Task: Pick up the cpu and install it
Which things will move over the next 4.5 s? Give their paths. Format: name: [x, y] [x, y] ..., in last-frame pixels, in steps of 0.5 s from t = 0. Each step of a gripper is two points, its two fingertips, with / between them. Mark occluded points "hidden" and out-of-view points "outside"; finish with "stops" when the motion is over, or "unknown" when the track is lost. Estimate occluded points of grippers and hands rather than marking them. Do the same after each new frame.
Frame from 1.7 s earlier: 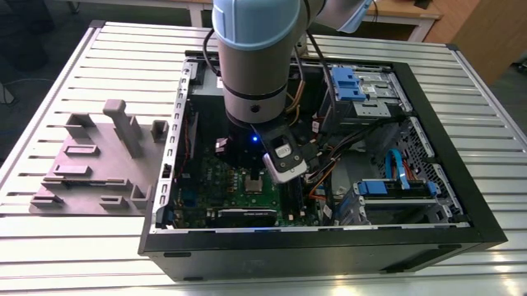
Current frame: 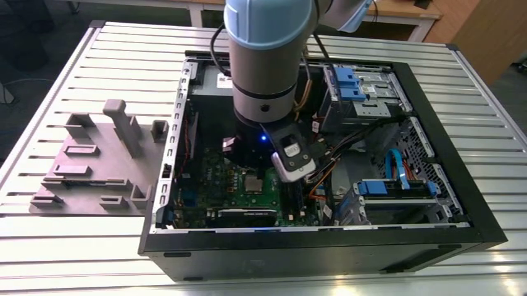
gripper: [265, 178]/[265, 178] [272, 177]/[272, 177] [279, 177]/[279, 177] [279, 177]/[279, 177] [279, 177]/[279, 177] [279, 176]/[279, 176] [279, 173]/[279, 173] stops

